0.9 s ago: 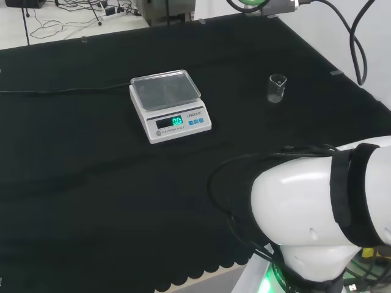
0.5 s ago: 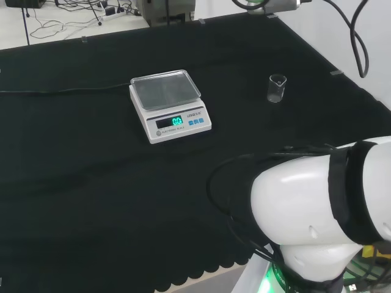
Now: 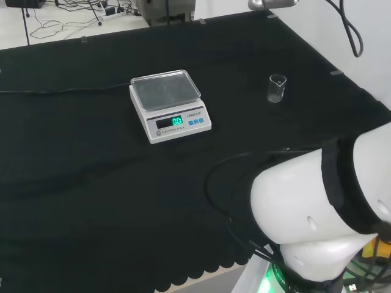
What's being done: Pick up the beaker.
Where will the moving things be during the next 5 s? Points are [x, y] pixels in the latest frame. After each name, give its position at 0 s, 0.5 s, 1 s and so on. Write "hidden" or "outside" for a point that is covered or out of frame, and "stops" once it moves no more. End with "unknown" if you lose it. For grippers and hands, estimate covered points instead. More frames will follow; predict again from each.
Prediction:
robot's hand: outside outside [227, 3] [237, 14] [238, 19] [258, 33] [262, 43] [262, 49] [265, 55] [265, 58] [265, 67]

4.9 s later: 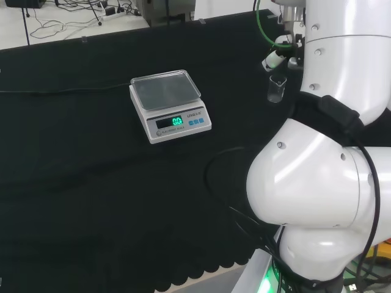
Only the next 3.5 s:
small clear glass beaker: [276, 89] [276, 89] [276, 89] [276, 89] [275, 89] [272, 87] [272, 78] [276, 65]
robot's hand: [265, 65] [265, 72] [267, 77] [270, 80] [272, 83] [270, 82] [269, 72] [272, 59]

